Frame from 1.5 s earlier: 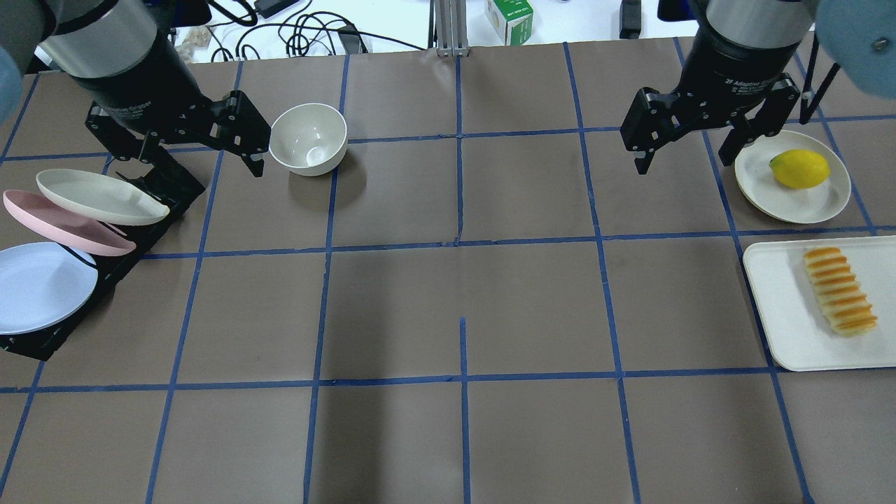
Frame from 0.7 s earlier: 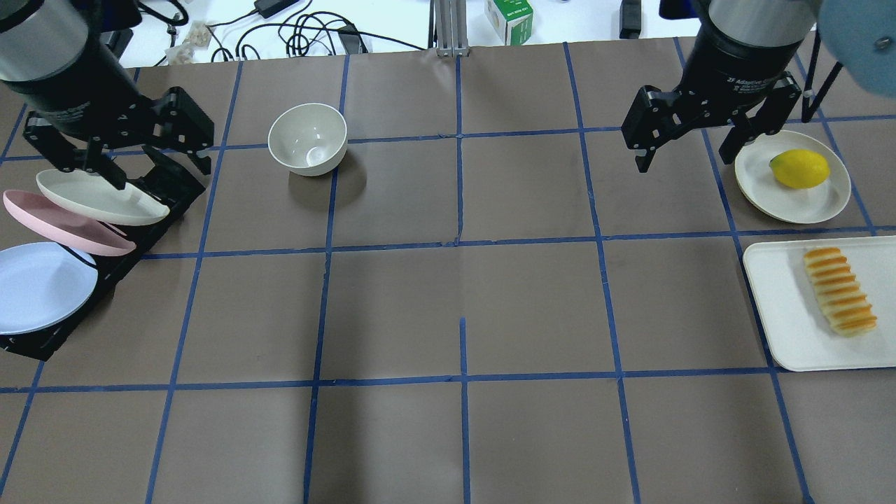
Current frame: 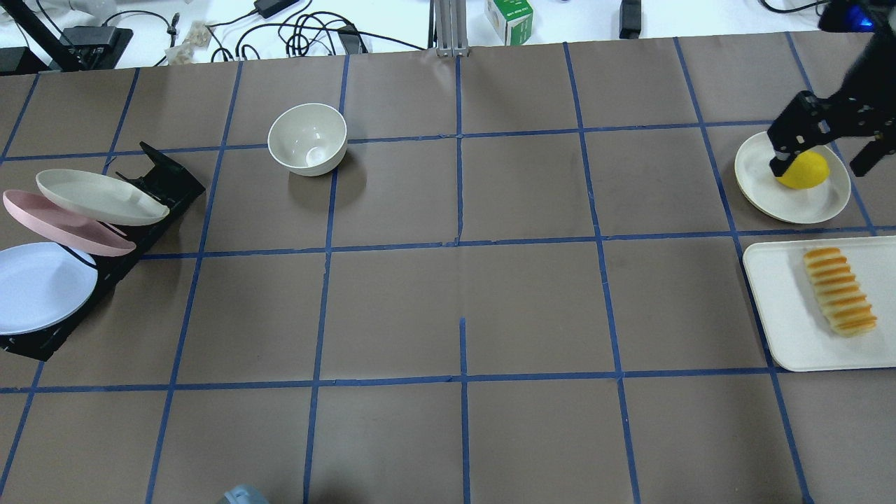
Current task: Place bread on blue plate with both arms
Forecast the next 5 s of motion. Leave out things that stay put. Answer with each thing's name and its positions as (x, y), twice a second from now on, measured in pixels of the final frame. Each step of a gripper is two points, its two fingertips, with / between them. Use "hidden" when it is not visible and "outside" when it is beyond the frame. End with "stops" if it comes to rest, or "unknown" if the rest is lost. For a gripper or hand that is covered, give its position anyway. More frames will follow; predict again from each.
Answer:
blue plate: (38, 287) (38, 287) (38, 287) (38, 287) (38, 287) (38, 287) (38, 287) (38, 288) (39, 289) (39, 291) (127, 273)
ridged golden bread: (840, 290) (840, 290) (840, 290) (840, 290) (840, 290) (840, 290) (847, 285) (833, 264) (805, 233) (777, 202) (758, 187)
robot's left gripper: outside outside outside outside outside outside outside outside outside outside (40, 299)/(40, 299)
robot's right gripper: (777, 173)/(852, 173) (844, 215)/outside (826, 259)/(887, 256) (830, 275)/(886, 272) (816, 284)/(871, 285) (816, 294)/(870, 296) (835, 297)/(854, 298) (854, 274)/(866, 275) (833, 223)/(841, 223) (783, 201)/(790, 202) (759, 191)/(767, 191)

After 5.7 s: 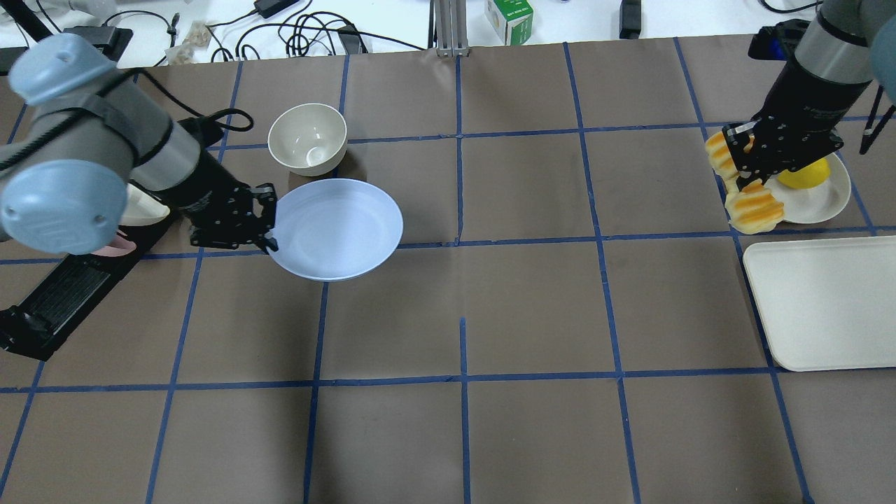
blue plate: (335, 230) (420, 229) (449, 242) (455, 249) stops
ridged golden bread: (742, 183) (694, 183) (656, 180) (611, 183) (555, 193) (488, 216) (463, 234) (454, 244) (451, 250) stops
robot's left gripper: (276, 249)/(276, 249) (370, 251)/(370, 251) (409, 263)/(409, 263) (343, 236)/(385, 217) (231, 183)/(297, 173) (191, 173)/(265, 172) (183, 180)/(257, 184) stops
robot's right gripper: (740, 189)/(747, 189) (691, 190)/(698, 191) (650, 186)/(658, 186) (618, 183)/(625, 184) (550, 194)/(557, 195) (488, 213)/(494, 214) (459, 233)/(465, 234) (454, 245)/(459, 245) (448, 251)/(455, 252) (438, 255)/(458, 257) (417, 247)/(467, 252)

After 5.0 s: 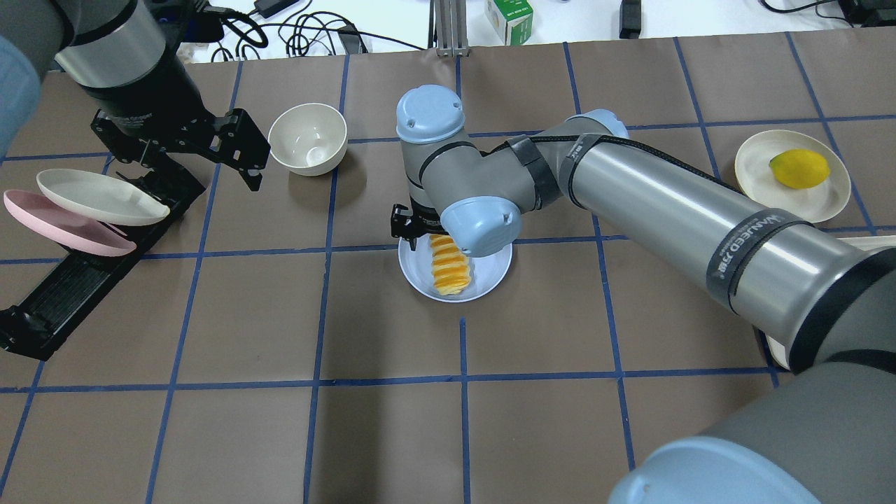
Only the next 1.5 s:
robot's right gripper: (417, 247)/(467, 253) (461, 210)/(517, 215) (585, 159)/(650, 164) (635, 141)/(708, 145)

